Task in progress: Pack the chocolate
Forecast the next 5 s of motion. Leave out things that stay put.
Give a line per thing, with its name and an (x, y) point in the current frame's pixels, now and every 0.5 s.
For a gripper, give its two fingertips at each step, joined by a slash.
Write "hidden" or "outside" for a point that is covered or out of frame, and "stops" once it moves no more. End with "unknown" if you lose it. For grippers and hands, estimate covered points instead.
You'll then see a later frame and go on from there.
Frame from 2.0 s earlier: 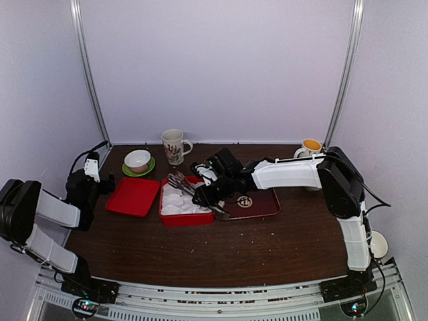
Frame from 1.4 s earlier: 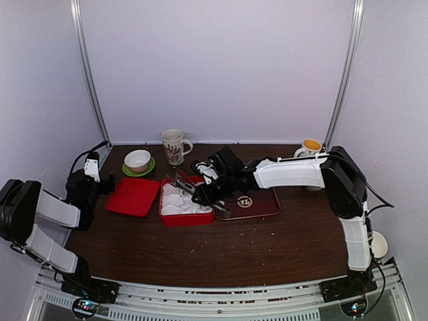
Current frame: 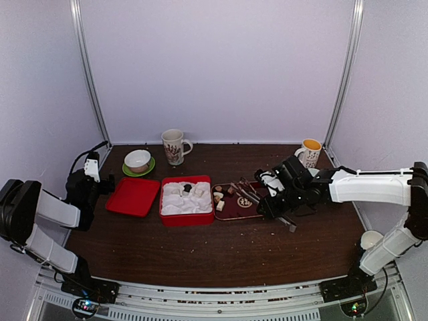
metal tongs: (263, 204) (254, 202) (253, 203) (253, 203) (255, 202) (257, 200) (254, 197) (250, 197) (243, 201) (239, 205) (237, 206)
tan square chocolate: (231, 191) (231, 191) (231, 191) (231, 190) (232, 189) (232, 185) (227, 179) (222, 179) (212, 186) (206, 190) (205, 191)
robot's right gripper: (258, 210)/(266, 206) (250, 209)/(259, 205) (249, 210)/(259, 206) (249, 209)/(256, 206) (251, 207)/(256, 205) (252, 206)/(258, 203) (250, 202)/(255, 200) (246, 203)/(251, 201) (240, 210)/(244, 206) (234, 215)/(239, 211) (233, 214)/(238, 211)

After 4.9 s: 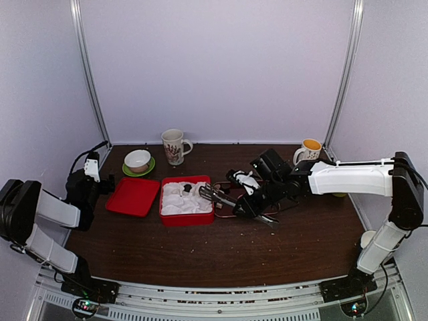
metal tongs: (237, 205) (237, 206) (237, 207) (237, 208) (238, 210) (237, 209) (236, 207) (236, 206) (236, 205) (238, 200) (253, 193)
robot's right gripper: (233, 214)/(238, 210) (233, 215)/(238, 211) (234, 215)/(238, 211) (234, 216)/(238, 212) (235, 219)/(239, 215) (233, 216)/(237, 212) (232, 214)/(236, 210) (232, 214)/(237, 209) (231, 212)/(237, 207) (231, 209)/(238, 204) (248, 197)/(254, 192)

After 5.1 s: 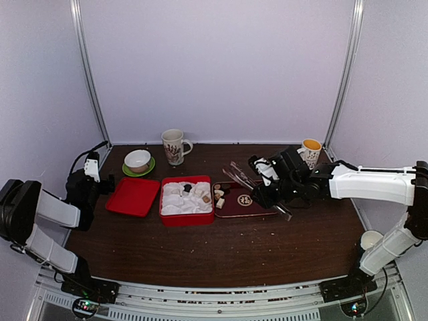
metal tongs: (257, 191) (260, 192) (262, 193) (264, 195) (268, 200) (268, 204) (262, 207) (255, 209) (251, 210) stops
robot's right gripper: (251, 197)/(258, 193) (256, 200)/(263, 196) (257, 198)/(264, 194) (259, 201)/(266, 197) (264, 206)/(271, 203) (263, 210)/(270, 207) (257, 214)/(265, 210) (248, 219)/(256, 214) stops

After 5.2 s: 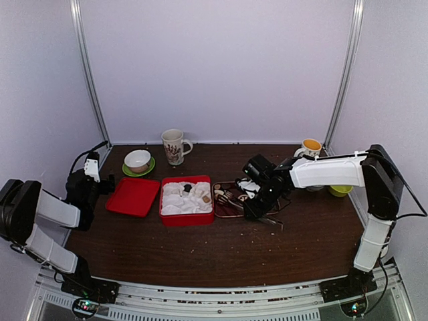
metal tongs: (249, 211) (254, 207) (249, 200) (234, 203) (219, 205) (228, 205) (243, 204) (256, 203) (254, 205) (251, 207) (248, 207)
white square chocolate: (223, 199) (228, 196) (220, 187) (205, 191) (190, 195) (189, 197) (191, 198) stops
robot's right gripper: (247, 216)/(253, 212) (253, 215)/(259, 211) (245, 207)/(251, 203) (219, 206)/(224, 202) (213, 213)/(219, 209) (212, 212)/(220, 206) (233, 200)/(241, 194) (250, 210)/(258, 205) (250, 212)/(257, 208) (248, 217)/(256, 213) (242, 216)/(248, 212)

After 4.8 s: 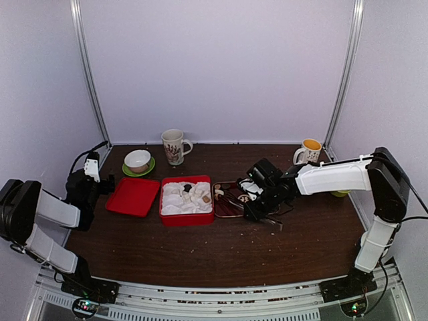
metal tongs: (250, 208) (246, 207) (245, 205) (243, 200) (221, 202) (206, 208) (202, 208) (202, 200) (218, 193) (252, 198) (252, 203)
light brown chocolate: (217, 197) (218, 193) (218, 190) (215, 183) (190, 186) (177, 194) (173, 201) stops
robot's right gripper: (245, 217)/(251, 213) (239, 214)/(245, 210) (240, 212)/(244, 209) (240, 203)/(245, 200) (216, 208)/(220, 205) (201, 214)/(205, 211) (197, 215)/(202, 211) (197, 212)/(203, 207) (213, 197)/(219, 192) (249, 205)/(255, 201) (248, 210)/(256, 206)

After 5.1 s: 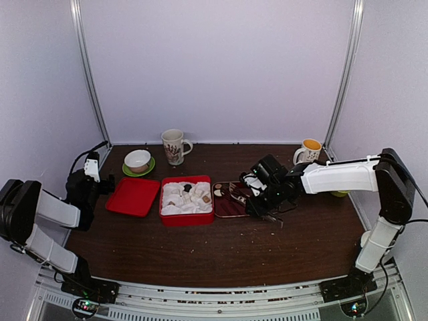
metal tongs: (251, 205) (246, 204) (243, 203) (244, 202) (246, 198) (245, 196) (235, 202) (217, 211) (204, 215) (202, 216) (201, 216)
white oval chocolate: (219, 193) (219, 192) (220, 192) (220, 188) (220, 182) (216, 180) (203, 188) (184, 201) (171, 207) (168, 209) (168, 210)
robot's right gripper: (247, 212)/(255, 207) (240, 210)/(249, 206) (239, 212)/(247, 208) (240, 208)/(246, 205) (243, 204)/(249, 202) (242, 199)/(247, 197) (232, 214)/(236, 210) (209, 219)/(213, 215) (202, 224)/(206, 220) stops

